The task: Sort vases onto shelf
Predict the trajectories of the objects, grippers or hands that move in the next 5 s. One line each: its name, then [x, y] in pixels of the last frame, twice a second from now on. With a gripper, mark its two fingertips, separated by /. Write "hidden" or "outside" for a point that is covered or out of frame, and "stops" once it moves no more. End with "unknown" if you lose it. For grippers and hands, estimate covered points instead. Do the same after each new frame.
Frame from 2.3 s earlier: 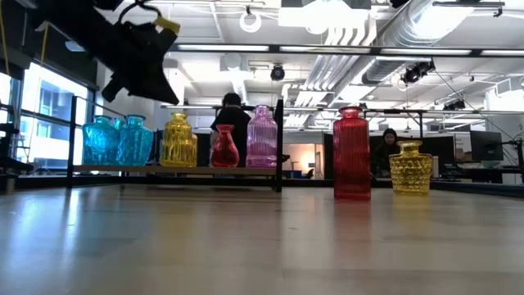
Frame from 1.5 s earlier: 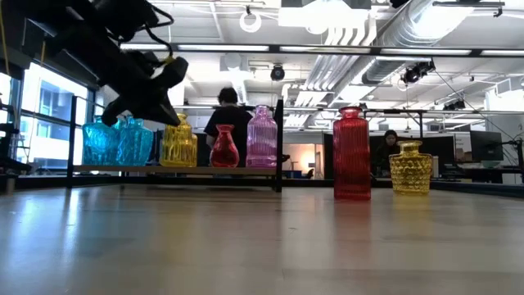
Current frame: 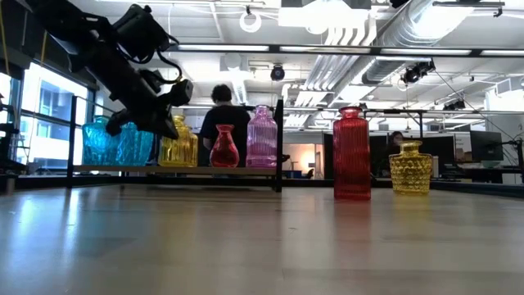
robot's left gripper: [178, 138]/[178, 138] [179, 138]/[179, 138] [182, 137]/[182, 137] [183, 138]/[183, 138] [185, 138]/[185, 138] [187, 139]/[187, 139] [183, 143]/[183, 143] [164, 134]/[164, 134] [163, 134]/[163, 134] [171, 132]/[171, 132] [172, 142]/[172, 142]

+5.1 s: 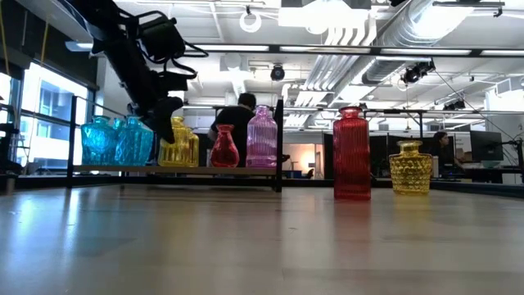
yellow diamond-pattern vase: [411, 169] [411, 169] [411, 169] [411, 169] [411, 169] [411, 169] [411, 169] [411, 168] [397, 166] [364, 106] [313, 39]
robot's left gripper: [172, 143]/[172, 143] [175, 142]/[175, 142] [182, 138]/[182, 138] [227, 8]/[227, 8] outside outside outside stops
robot's right gripper: [389, 3]/[390, 6] [388, 3]/[390, 6] [388, 3]/[390, 6] [396, 12]/[397, 16] [387, 85]/[388, 88] [393, 110]/[396, 113] [403, 136]/[416, 139] [408, 155]/[423, 159] [402, 150]/[405, 151] [387, 130]/[388, 130] [337, 24]/[337, 24]

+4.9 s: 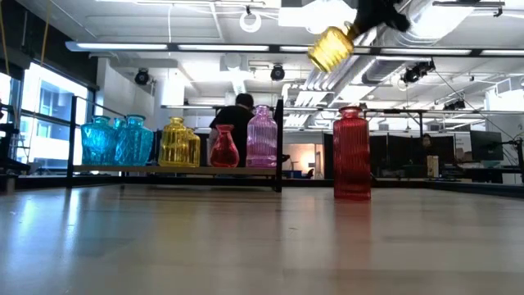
yellow diamond-pattern vase: [333, 47] [244, 27] [202, 80] [201, 94] [206, 112] [211, 126] [214, 129] [215, 133] [213, 130] [218, 134] [224, 138]
robot's left gripper: outside outside [137, 10]/[137, 10] [161, 75]/[161, 75] [189, 94]/[189, 94] [190, 128]/[190, 128] [202, 126]/[202, 126] [202, 127]/[202, 127] [200, 128]/[200, 128] [209, 139]/[209, 139] [214, 142]/[214, 142]
robot's right gripper: [349, 41]/[350, 42] [254, 4]/[255, 4] [219, 73]/[220, 74] [219, 80]/[219, 81] [225, 104]/[226, 105] [224, 111]/[225, 112] [227, 118]/[228, 118] [219, 114]/[220, 115] [212, 106]/[212, 107] [218, 113]/[219, 113] [221, 114]/[222, 115]

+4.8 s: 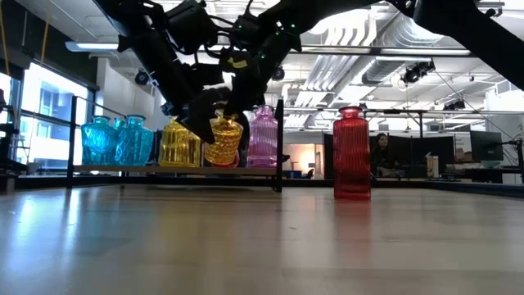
robot's left gripper: [214, 142]/[214, 142] [214, 142]/[214, 142] [216, 141]/[216, 141] [221, 139]/[221, 139] [222, 137]/[222, 137] [225, 134]/[225, 134] [222, 135]/[222, 135] [226, 127]/[226, 127] [225, 126]/[225, 126] [225, 117]/[225, 117] [224, 118]/[224, 118]
robot's right gripper: [222, 115]/[222, 115] [218, 111]/[219, 114] [218, 111]/[220, 114] [214, 118]/[215, 121] [212, 112]/[214, 115] [212, 108]/[214, 111] [221, 113]/[223, 116] [224, 116]/[224, 117] [222, 114]/[223, 117] [217, 108]/[219, 112] [217, 108]/[219, 112]

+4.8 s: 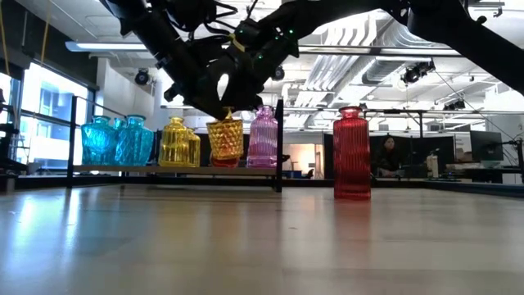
yellow diamond-pattern vase: [225, 135] [219, 141] stops
robot's left gripper: [224, 118]/[224, 118] [216, 124]/[216, 124] [216, 126]/[216, 126] [215, 127]/[215, 127] [212, 124]/[212, 124] [210, 90]/[210, 90] [217, 82]/[217, 82] [217, 80]/[215, 78] [222, 97]/[219, 94] [220, 111]/[216, 109] [220, 118]/[216, 117]
robot's right gripper: [217, 109]/[219, 112] [213, 114]/[215, 118] [213, 113]/[215, 117] [211, 109]/[215, 118] [205, 104]/[209, 113] [212, 74]/[216, 83] [237, 16]/[241, 27] [257, 11]/[260, 22] [260, 15]/[263, 26] stops

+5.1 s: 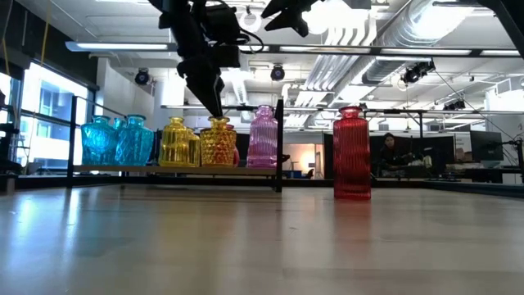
yellow diamond-pattern vase: [218, 143] [217, 143] [214, 143] [201, 143] [187, 142] [173, 141] [164, 138] [161, 133] [162, 137] [164, 141] [165, 143]
robot's left gripper: [220, 119]/[216, 117] [219, 120]/[217, 118] [214, 129]/[213, 127] [197, 128]/[197, 126] [183, 128]/[182, 127] [177, 118]/[176, 117] [157, 124]/[156, 122] [158, 114]/[158, 112] [161, 124]/[161, 123] stops
robot's right gripper: [262, 17]/[265, 28] [262, 17]/[265, 28] [262, 17]/[265, 27] [262, 16]/[264, 27] [261, 16]/[264, 27] [264, 15]/[267, 26] [268, 10]/[270, 21] [269, 7]/[271, 18] stops

